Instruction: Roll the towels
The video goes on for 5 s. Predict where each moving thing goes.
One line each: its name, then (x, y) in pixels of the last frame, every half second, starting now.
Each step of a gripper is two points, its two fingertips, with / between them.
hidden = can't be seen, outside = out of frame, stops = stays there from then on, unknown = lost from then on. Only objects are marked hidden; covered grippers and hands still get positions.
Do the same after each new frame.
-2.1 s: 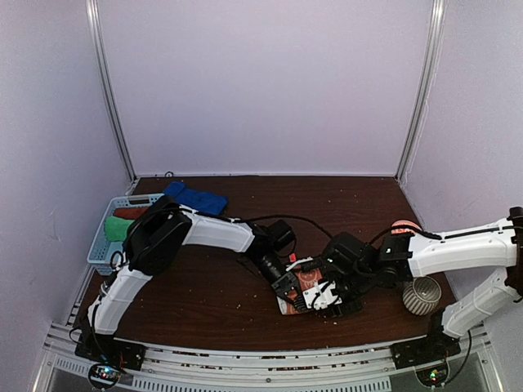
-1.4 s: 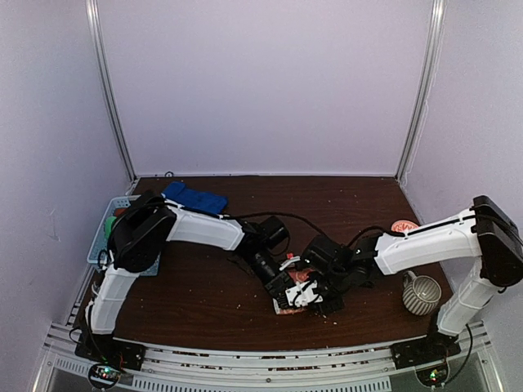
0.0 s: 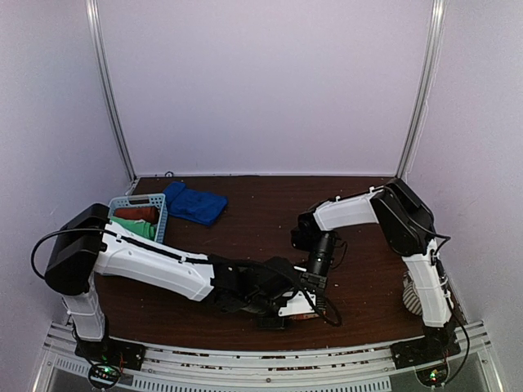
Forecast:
orange patterned towel: (297, 299) hidden hidden (306, 288) (303, 285) (301, 288) (299, 290) (299, 302) (300, 313) (300, 310) (302, 306)
robot's left gripper: (293, 302)/(292, 321) (294, 305)/(294, 315) (298, 309)/(298, 311) (303, 295)/(303, 296) (302, 294)/(303, 295) (302, 294)/(303, 295) (300, 293)/(302, 295) (268, 263)/(274, 271) (254, 222)/(263, 239) (296, 306)/(295, 327) (294, 303)/(293, 322)
robot's right gripper: (305, 312)/(305, 311) (305, 312)/(305, 312) (302, 260)/(301, 255) (336, 194)/(335, 179) (322, 292)/(317, 275) (320, 303)/(315, 284) (313, 298)/(310, 288) (309, 309)/(307, 303) (307, 315)/(306, 312) stops

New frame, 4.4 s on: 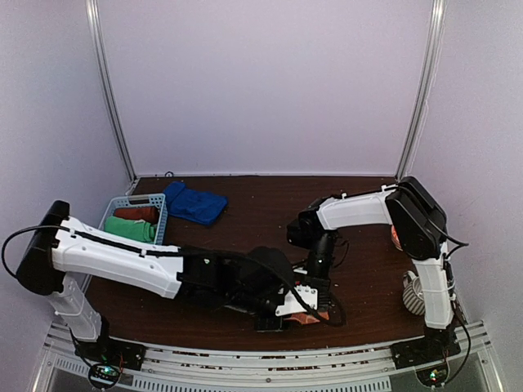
orange patterned towel: (300, 310) (302, 307) (304, 303) (305, 301) (305, 304) (308, 306) (318, 299) (322, 296) (321, 296) (320, 297) (313, 293)
robot's left gripper: (299, 301)/(298, 322) (294, 304)/(293, 323) (295, 310)/(295, 320) (297, 311)/(297, 317) (297, 312)/(297, 318) (299, 312)/(299, 318) (311, 303)/(311, 307) (313, 301)/(314, 303) (313, 302)/(314, 304) (312, 302)/(314, 304) (299, 291)/(303, 297)
robot's right gripper: (307, 313)/(307, 311) (307, 313)/(307, 311) (308, 312)/(308, 310) (314, 288)/(314, 284) (312, 293)/(313, 290) (304, 287)/(305, 284) (335, 178)/(339, 170) (339, 280)/(333, 263) (343, 311)/(337, 290) (334, 305)/(330, 284) (328, 300)/(327, 292)

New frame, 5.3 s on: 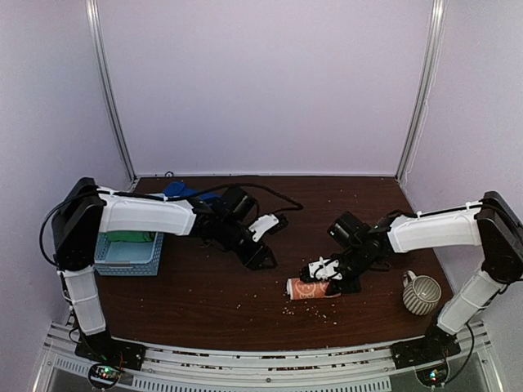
orange patterned towel: (313, 288) (312, 284) hidden hidden hidden hidden hidden (170, 209) (157, 219) (138, 234) (134, 242)
robot's left gripper: (269, 257)/(276, 267) (266, 228)/(280, 256) (319, 280)/(319, 305) (317, 275)/(315, 300) (315, 280)/(314, 294) (313, 275)/(313, 285) (258, 234)/(261, 243) (187, 213)/(190, 221) (144, 209)/(146, 216) (126, 227)/(128, 234) (129, 241)/(130, 248)
robot's right gripper: (327, 294)/(326, 287) (326, 291)/(325, 287) (325, 294)/(325, 291) (325, 296)/(325, 294) (326, 296)/(326, 294) (332, 288)/(328, 281) (342, 263)/(338, 249) (340, 267)/(337, 253) (347, 273)/(337, 260) stops

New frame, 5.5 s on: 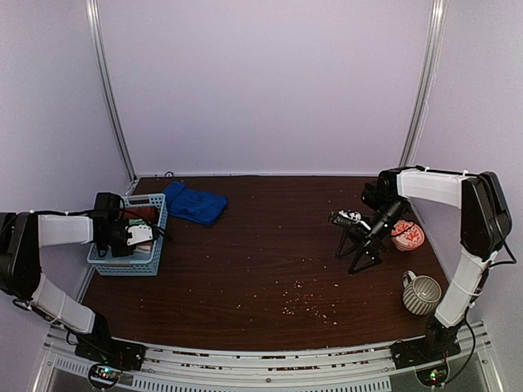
robot's left gripper: (132, 238)/(132, 245) (132, 238)/(133, 247) (141, 236)/(142, 244) (136, 238)/(138, 251) (135, 235)/(137, 250) (134, 238)/(137, 257) (133, 234)/(138, 264) (128, 228)/(135, 259) (132, 214)/(140, 246) (126, 189)/(146, 215) (145, 199)/(175, 204)

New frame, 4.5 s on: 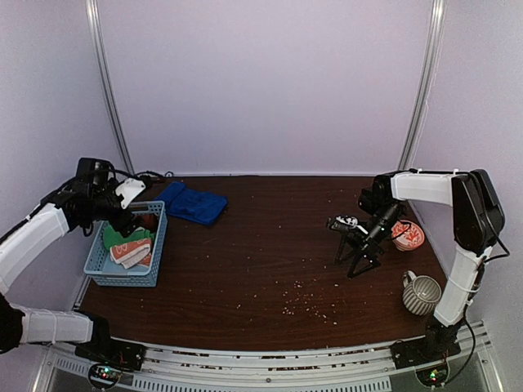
blue towel: (195, 203) (195, 203) (195, 203) (195, 203) (195, 203) (195, 203) (195, 203) (195, 203) (195, 203) (195, 203) (210, 178)
robot's left gripper: (125, 195)/(144, 222) (147, 198)/(175, 204) (150, 217)/(151, 217) (151, 239)/(152, 239) (138, 252)/(139, 252) (139, 241)/(145, 242) (153, 164)/(168, 164) (156, 136)/(182, 136) (163, 156)/(180, 158) (168, 187)/(182, 189) (188, 176)/(189, 176)
robot's right gripper: (349, 276)/(337, 263) (348, 278)/(337, 268) (347, 278)/(337, 268) (348, 278)/(337, 268) (348, 278)/(337, 268) (348, 279)/(338, 268) (343, 269)/(339, 255) (349, 220)/(367, 199) (350, 205)/(369, 190) (345, 215)/(359, 202) (346, 205)/(356, 197)

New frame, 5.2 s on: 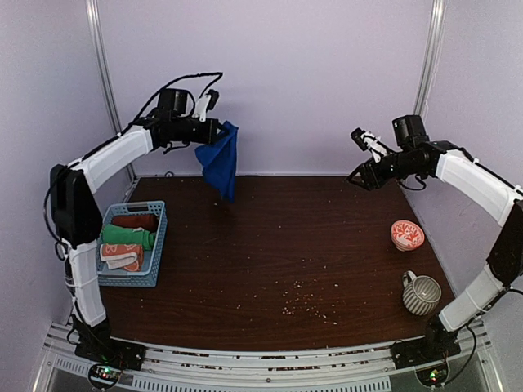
blue towel: (220, 160) (260, 268) (259, 274) (257, 279) (257, 282) (257, 283) (291, 252) (347, 199) (352, 212) stops
robot's left gripper: (228, 133)/(228, 133) (220, 224)/(226, 225) (204, 229)/(214, 232) (205, 222)/(215, 224) (202, 228)/(212, 230) (201, 228)/(212, 230) (197, 215)/(208, 217) (213, 219)/(221, 222) (293, 249)/(300, 256) (320, 261)/(328, 268) (306, 261)/(306, 261)
robot's right gripper: (349, 179)/(360, 171) (350, 190)/(359, 181) (314, 285)/(312, 272) (277, 317)/(275, 299) (270, 315)/(270, 300) (273, 305)/(273, 303) (288, 150)/(288, 150) (324, 117)/(324, 117) (363, 143)/(364, 143) (378, 134)/(378, 134) (379, 133)/(379, 133)

